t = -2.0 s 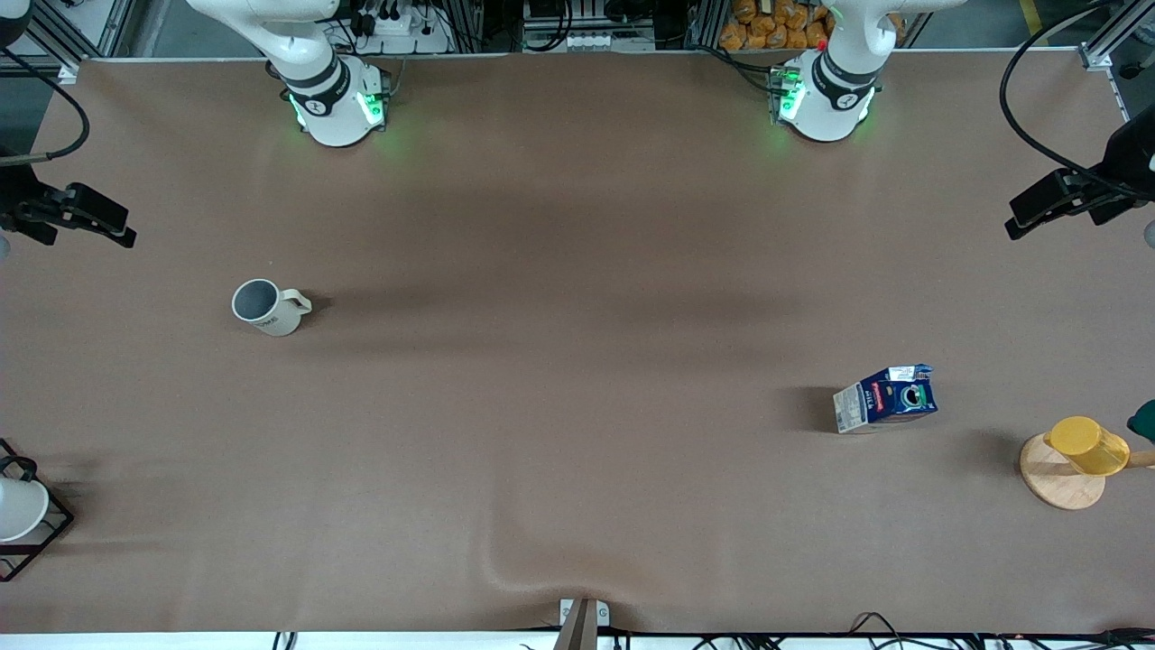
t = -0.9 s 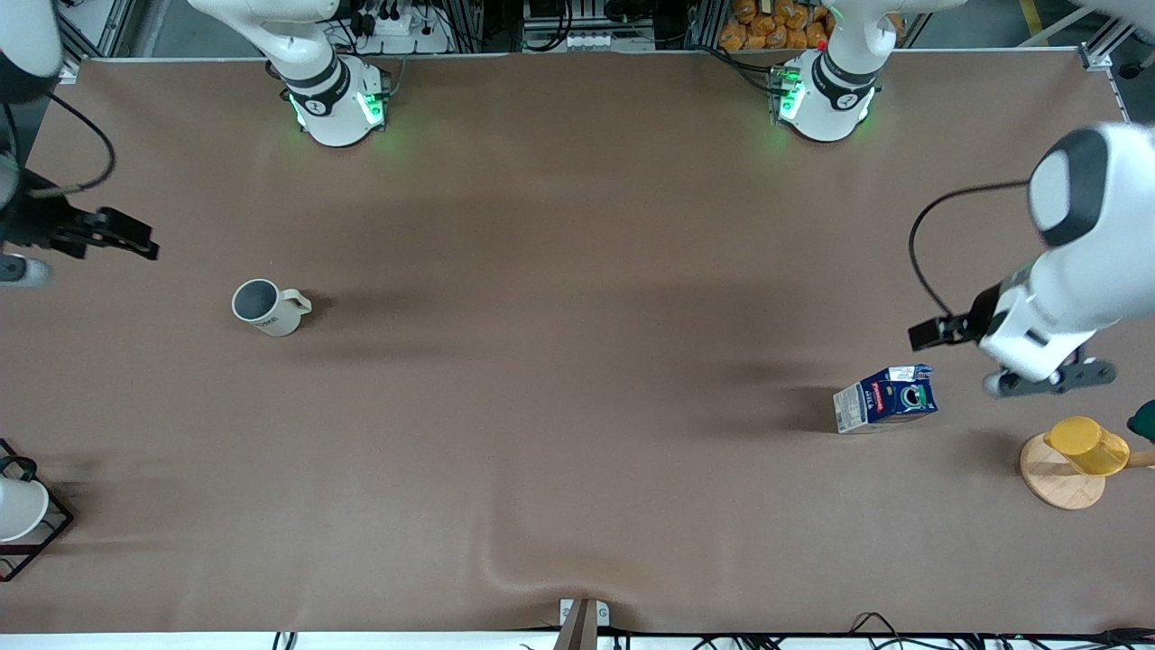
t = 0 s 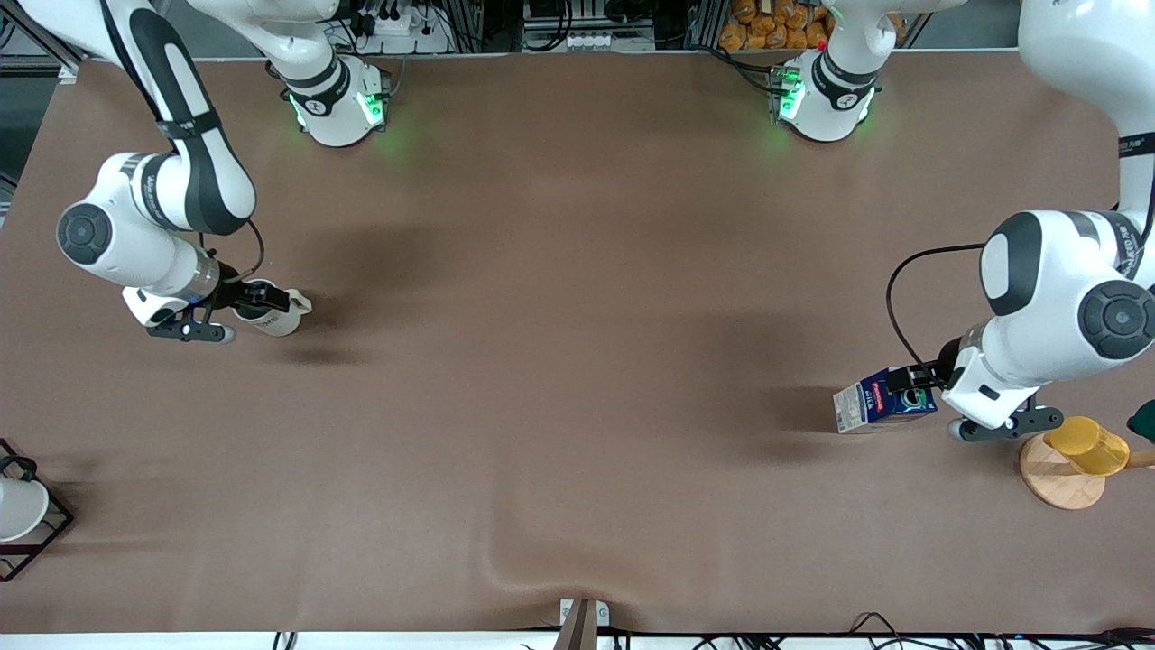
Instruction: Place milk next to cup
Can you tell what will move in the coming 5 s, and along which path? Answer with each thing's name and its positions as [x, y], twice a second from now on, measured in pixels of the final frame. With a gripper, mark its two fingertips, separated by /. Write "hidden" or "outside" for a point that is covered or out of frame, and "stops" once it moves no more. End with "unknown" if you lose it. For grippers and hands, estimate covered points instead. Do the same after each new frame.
pale grey mug: [269, 307] [269, 307] [268, 306] [270, 311] [303, 336] [340, 336] [349, 332] [455, 305] [533, 298] [551, 317] [556, 323]
blue and white milk carton: [884, 399] [884, 399] [884, 399] [884, 399] [884, 399] [885, 401] [897, 405] [895, 403] [884, 394] [860, 386] [850, 379]
robot's left gripper: [894, 386]/[950, 376] [888, 387]/[944, 378] [884, 392]/[938, 383] [888, 397]/[944, 387] [889, 396]/[938, 389] [892, 398]/[924, 395] [905, 402]/[935, 400] [897, 395]/[928, 394] [893, 379]/[926, 380] [868, 367]/[902, 369] [863, 359]/[897, 361]
robot's right gripper: [237, 303]/[283, 306] [255, 306]/[286, 311] [280, 310]/[283, 310] [278, 308]/[281, 308] [315, 324]/[318, 323] [349, 323]/[352, 323] [350, 322]/[352, 322] [475, 288]/[478, 288] [547, 286]/[549, 285] [559, 315]/[562, 315] [568, 319]/[570, 319]

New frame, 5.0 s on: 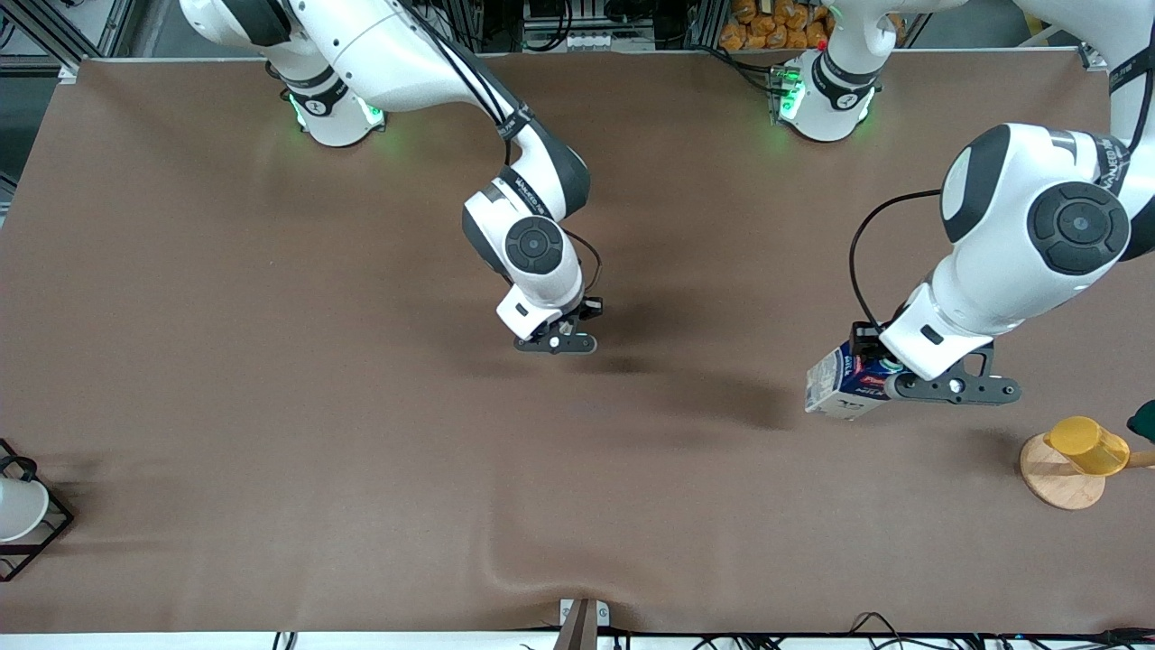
blue and white milk carton: [850, 379] [827, 372] [781, 354] [706, 306] [631, 253] [586, 221] [570, 221] [570, 238] [574, 255] stops
robot's left gripper: [863, 359]/[897, 361] [836, 352]/[870, 353] [793, 332]/[826, 334] [704, 280]/[736, 280] [622, 225]/[653, 224] [569, 196]/[597, 192] [559, 205]/[585, 201] [556, 219]/[582, 216] [559, 238]/[585, 235] stops
robot's right gripper: [568, 319]/[570, 319] [561, 322]/[589, 321] [445, 331]/[506, 337] [249, 320]/[320, 325] [98, 264]/[174, 263] [63, 229]/[131, 229] [48, 246]/[120, 242] [47, 245]/[118, 240] [57, 245]/[128, 242] [53, 246]/[125, 244] [48, 243]/[119, 246]

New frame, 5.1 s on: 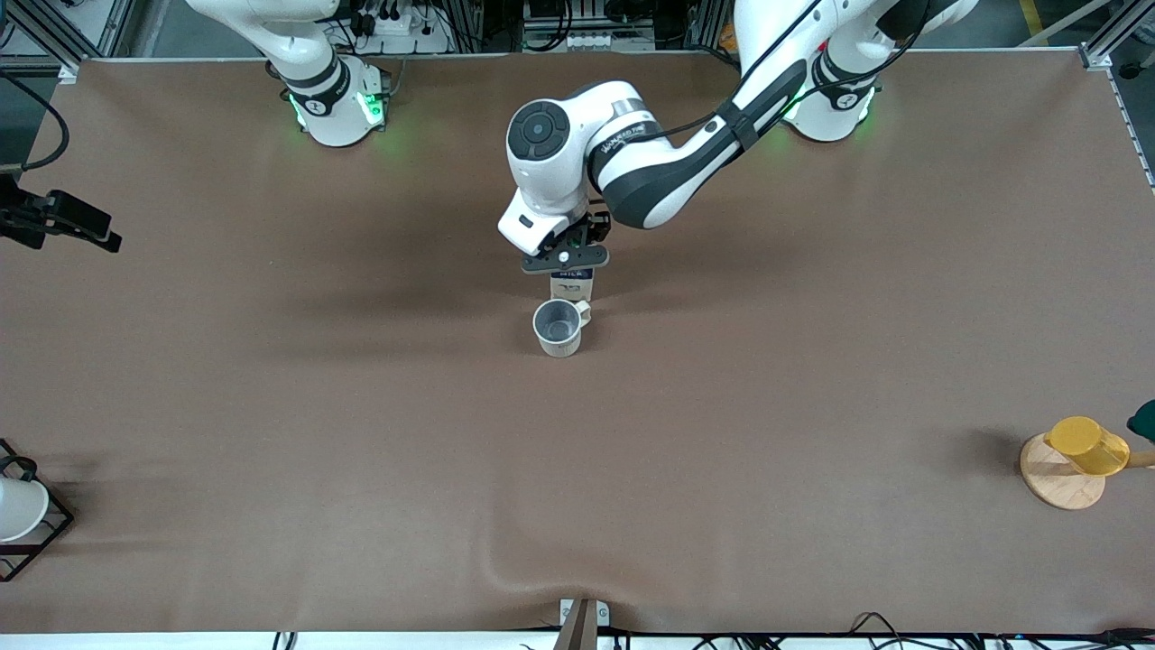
robot's left gripper: [557, 247]/[583, 244] [540, 250]/[589, 245] [554, 257]/[611, 247] [758, 306]/[826, 289] [908, 317]/[984, 306] [920, 310]/[996, 299] [938, 287]/[1015, 274] [978, 259]/[1054, 245] [985, 240]/[1062, 226] [1006, 240]/[1083, 227] [1010, 240]/[1088, 226]

